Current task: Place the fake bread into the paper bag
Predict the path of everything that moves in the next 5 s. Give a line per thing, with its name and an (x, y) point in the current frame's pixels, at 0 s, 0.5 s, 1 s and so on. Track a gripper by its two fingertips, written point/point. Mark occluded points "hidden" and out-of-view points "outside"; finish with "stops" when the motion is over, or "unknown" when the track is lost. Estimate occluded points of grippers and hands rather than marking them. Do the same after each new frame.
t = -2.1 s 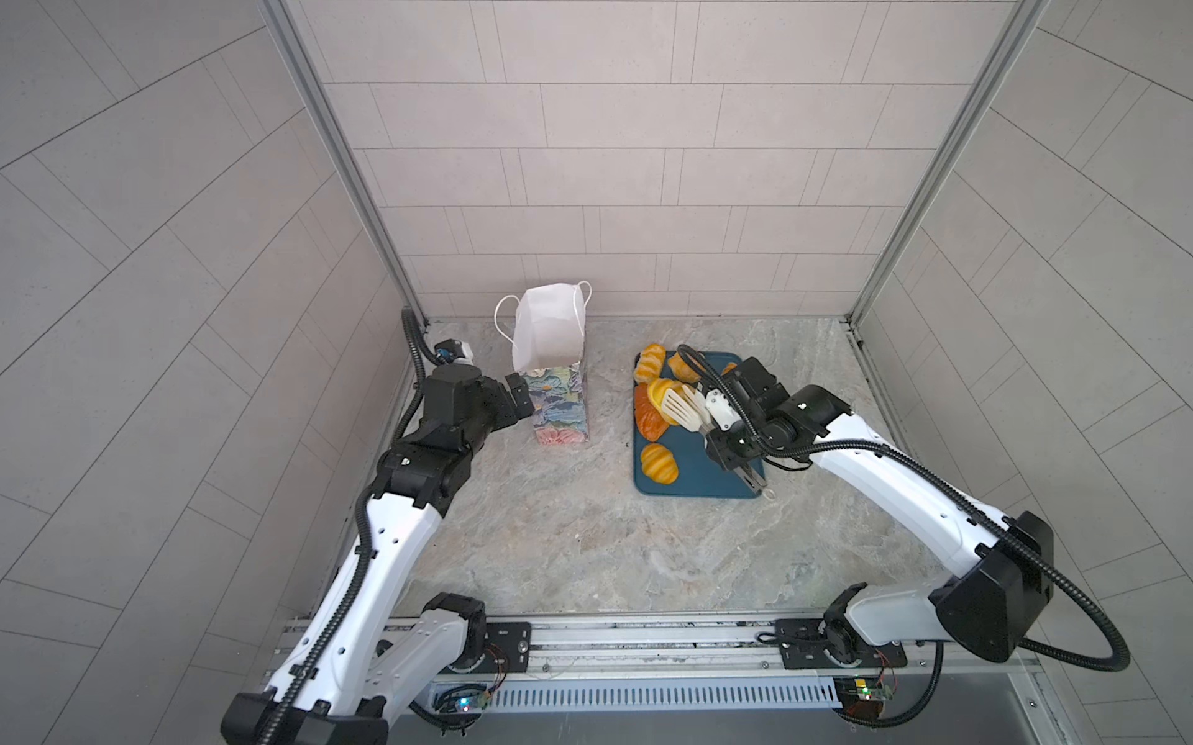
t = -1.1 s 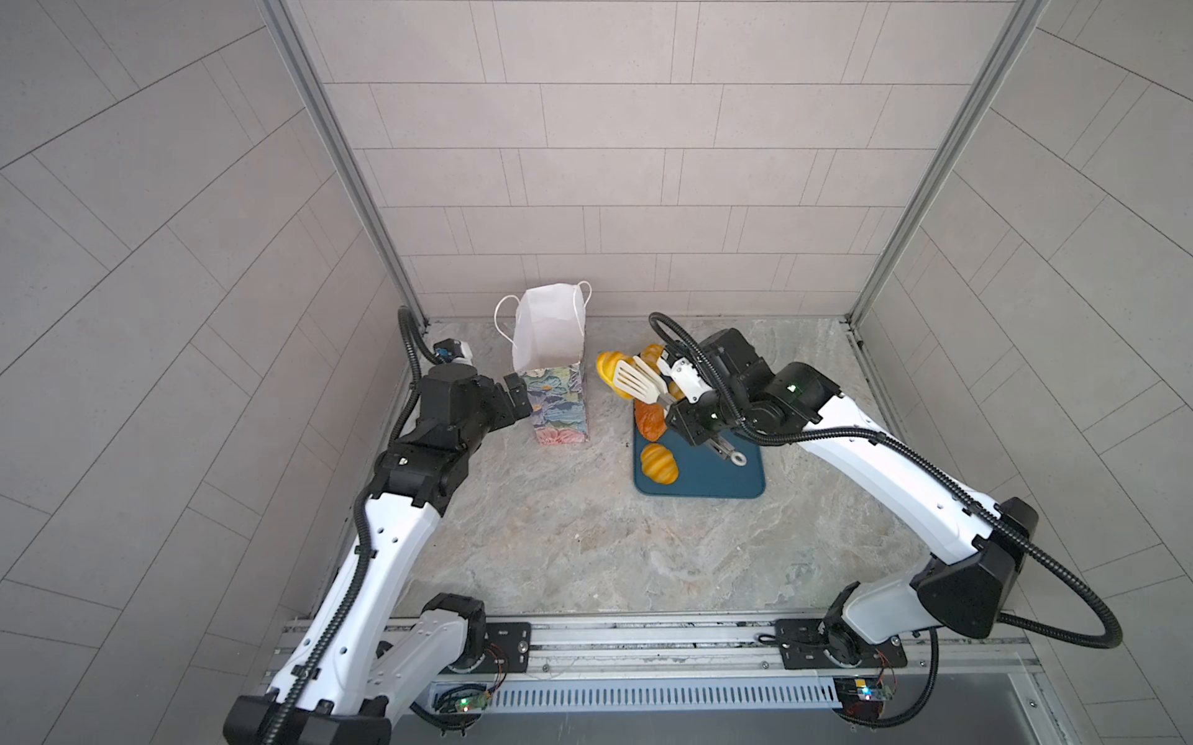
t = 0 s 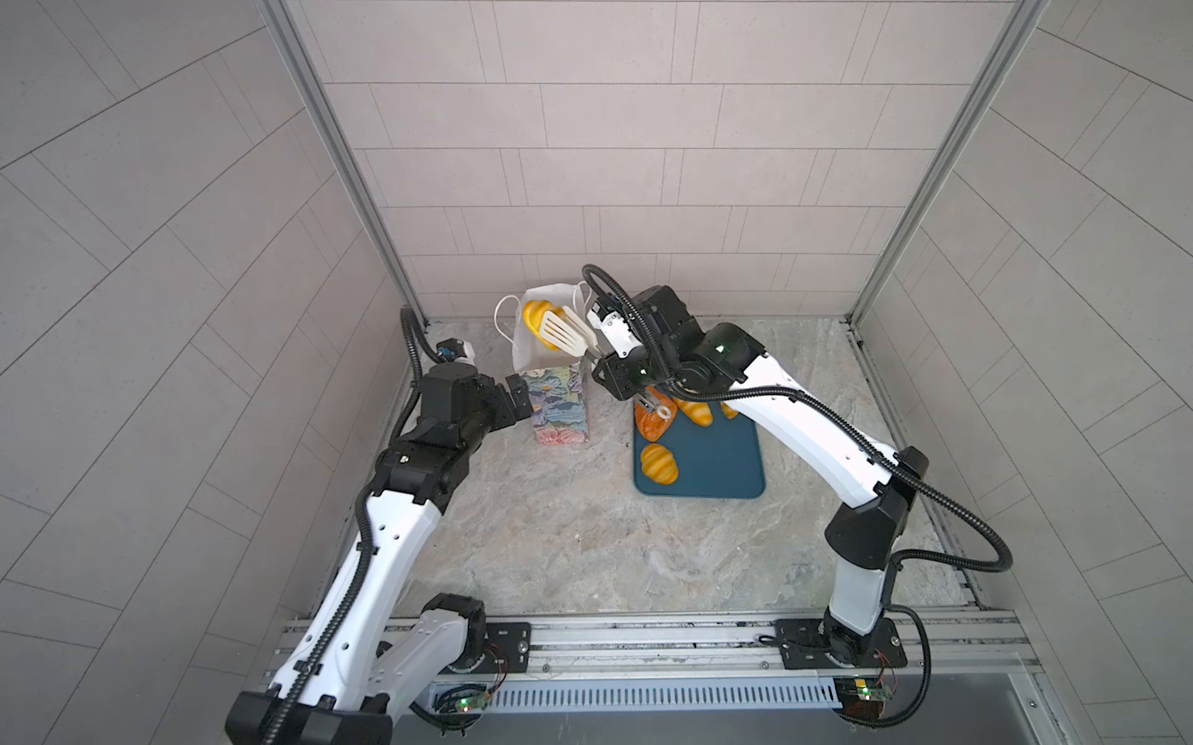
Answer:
round yellow bun: (544, 322) (542, 320) (546, 324) hidden (546, 372) stops
right gripper: (544, 322)/(563, 309) (539, 322)/(563, 307) (538, 326)/(569, 308) (539, 328)/(573, 310) (568, 338)/(603, 317) (619, 382)/(652, 363) (639, 435)/(671, 416) (644, 462)/(675, 443) stops

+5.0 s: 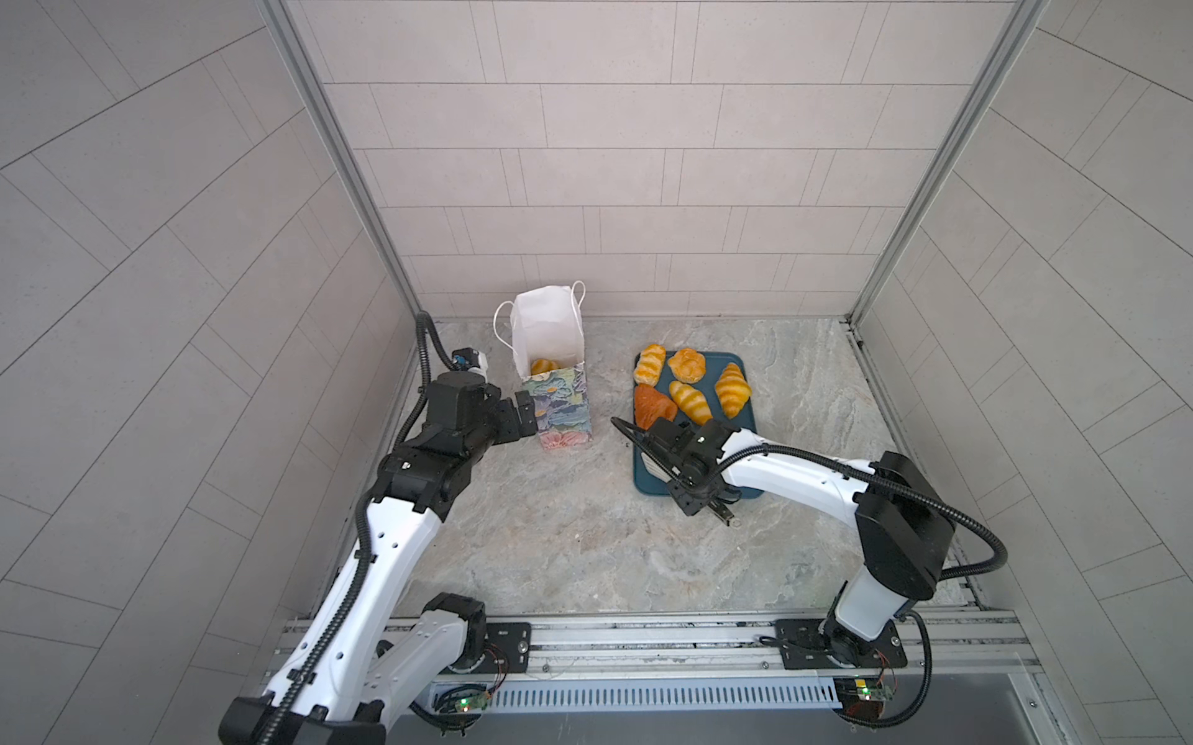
oval striped yellow bun: (660, 460) (668, 456) (672, 449) (661, 436) (642, 415) (616, 376) (579, 345) (563, 332) (554, 324) hidden hidden
right gripper: (645, 460)/(667, 445) (654, 457)/(674, 443) (657, 451)/(680, 437) (647, 437)/(671, 424) (631, 415)/(653, 402) (605, 375)/(628, 362) (567, 345)/(591, 333) (549, 332)/(578, 319) (537, 324)/(570, 307) (551, 326)/(585, 307) (564, 328)/(599, 307)

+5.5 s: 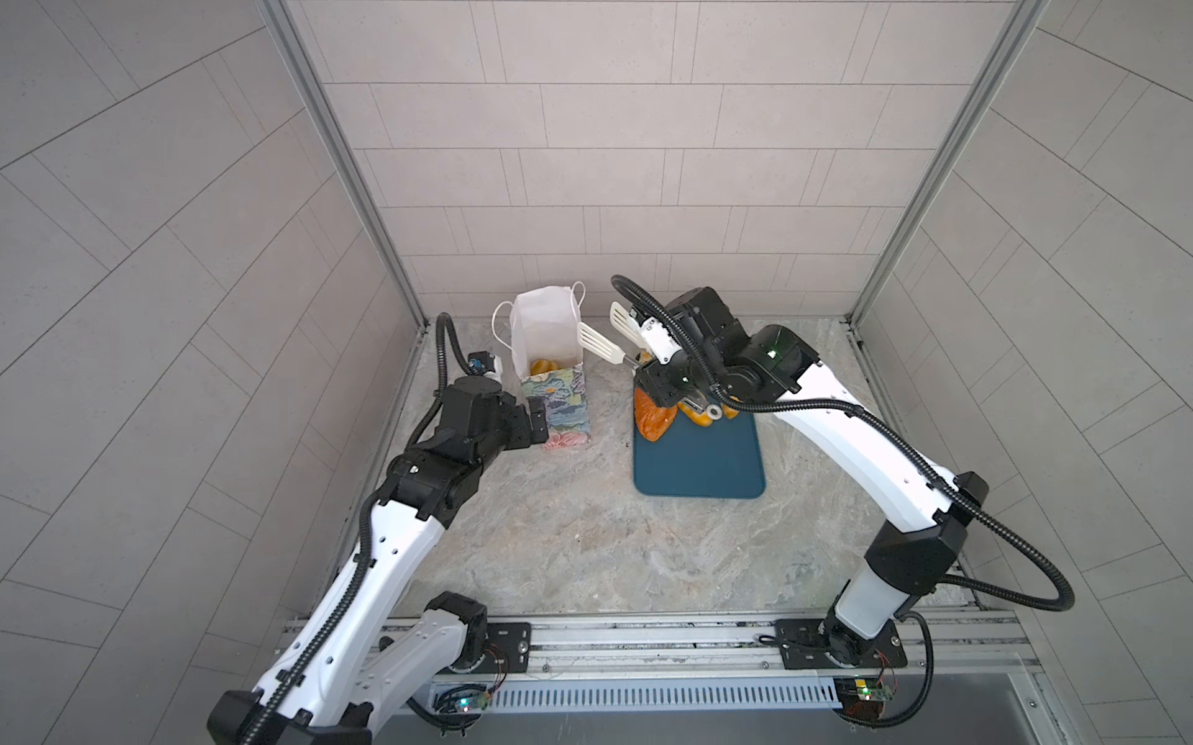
long striped bread roll: (692, 404) (692, 404) (692, 404) (692, 404) (692, 404) (691, 403) (690, 399) (690, 395) (692, 386) (695, 374) (673, 359)
left gripper: (490, 359)/(500, 359) (501, 361)/(511, 361) (518, 361)/(528, 361) (515, 359)/(524, 359) (503, 358)/(513, 358) (495, 360)/(504, 360) (489, 362)/(498, 362) (486, 363)/(495, 363) (480, 362)/(490, 362) (474, 361)/(483, 361) (466, 358)/(475, 358)
right gripper: (578, 330)/(613, 307) (645, 348)/(680, 332) (682, 384)/(716, 372) (695, 419)/(725, 406) (690, 416)/(719, 402) (684, 409)/(709, 394) (684, 402)/(703, 390) (686, 397)/(702, 386) (689, 386)/(705, 376) (693, 372)/(708, 363) (673, 365)/(692, 356)

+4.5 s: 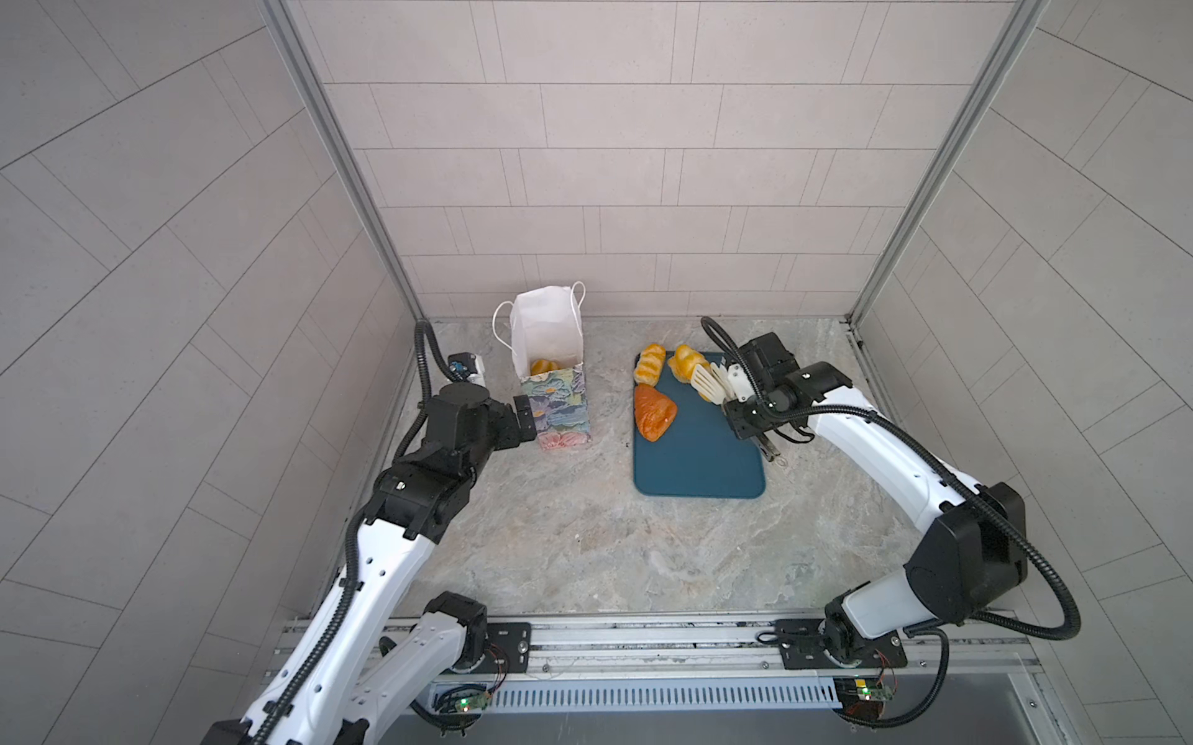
long striped bread roll: (695, 374) (673, 359) (636, 337) (603, 330) (563, 323) (541, 314) (535, 320) (545, 352) (552, 364) stops
right gripper: (693, 372)/(708, 363) (673, 365)/(692, 356) (634, 343)/(654, 333) (605, 338)/(625, 326) (565, 333)/(586, 320) (542, 321)/(563, 308) (534, 319)/(558, 305) (538, 321)/(571, 304) (556, 323)/(590, 304) (594, 342)/(628, 322) (636, 391)/(667, 371)

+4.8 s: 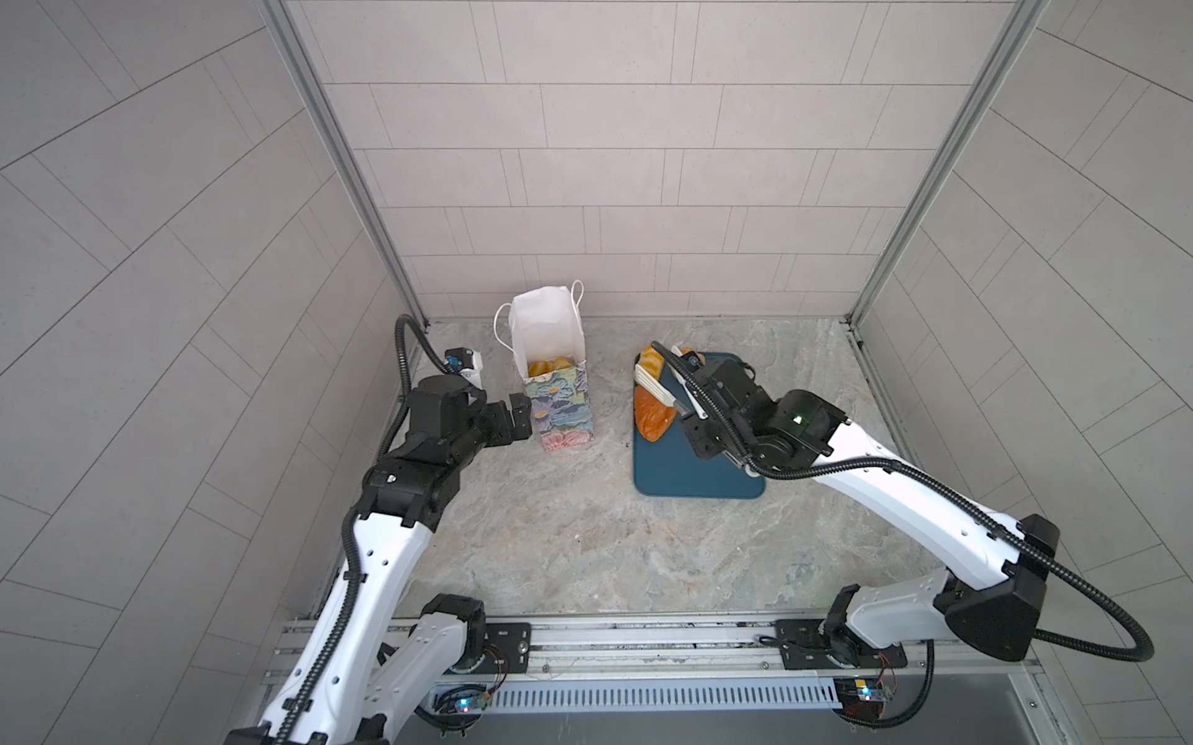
orange triangular pastry: (652, 412) (652, 412) (652, 412) (656, 408) (658, 408) (658, 408) (658, 406) (658, 406) (658, 404) (658, 390) (647, 374)
right gripper: (636, 369)/(667, 350) (636, 425)/(667, 402) (630, 421)/(664, 400) (638, 419)/(673, 402) (642, 418)/(674, 401) (643, 415)/(673, 400) (643, 412)/(669, 399) (646, 412)/(669, 399) (655, 410)/(674, 397) (664, 402)/(679, 390) (652, 386)/(669, 376)

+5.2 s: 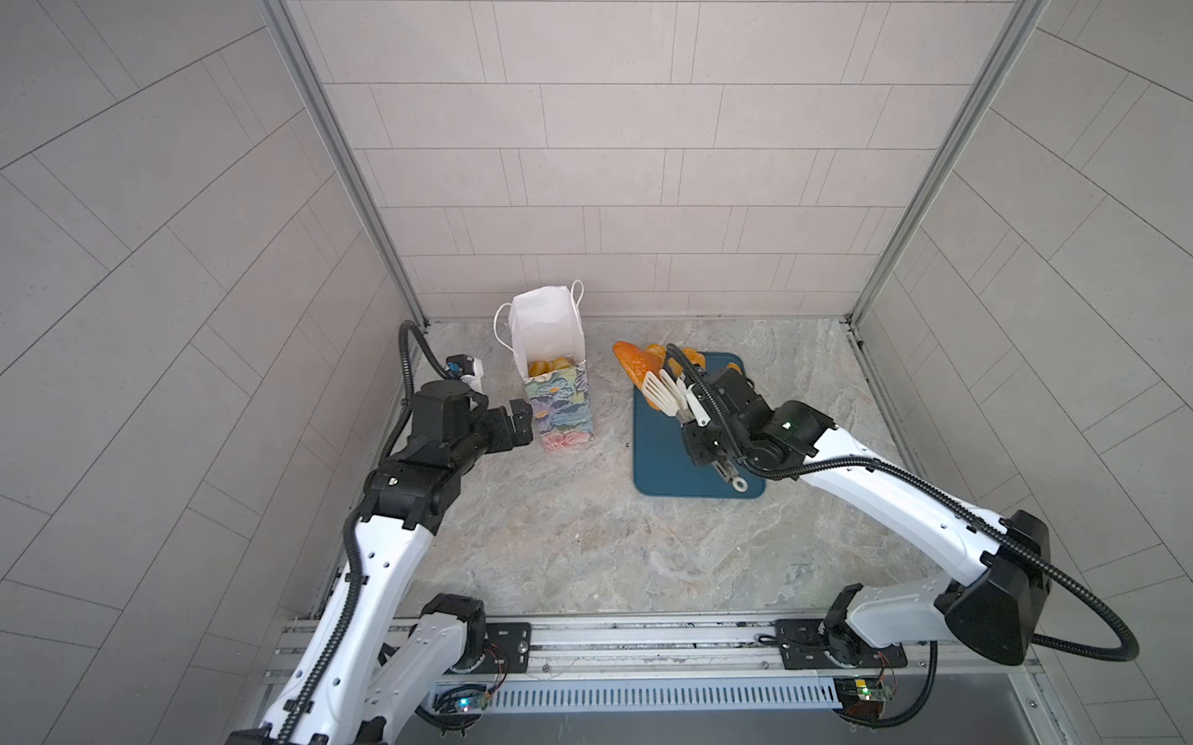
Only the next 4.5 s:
orange triangular pastry: (641, 369) (609, 311) (552, 289) (541, 300) (546, 335) (554, 376) stops
left gripper: (472, 363)/(481, 363) (474, 363)/(483, 363) (474, 363)/(483, 363) (473, 363)/(482, 363) (472, 363)/(481, 363) (471, 363)/(480, 363) (470, 363)/(479, 363) (478, 364)/(487, 364) (498, 365)/(507, 365) (503, 362)/(512, 362)
right gripper: (645, 380)/(664, 371) (614, 327)/(635, 316) (561, 305)/(582, 294) (546, 314)/(567, 303) (545, 320)/(570, 307) (544, 324)/(574, 309) (565, 321)/(597, 305) (628, 326)/(661, 310) (704, 353)/(735, 342) (723, 387)/(753, 375)

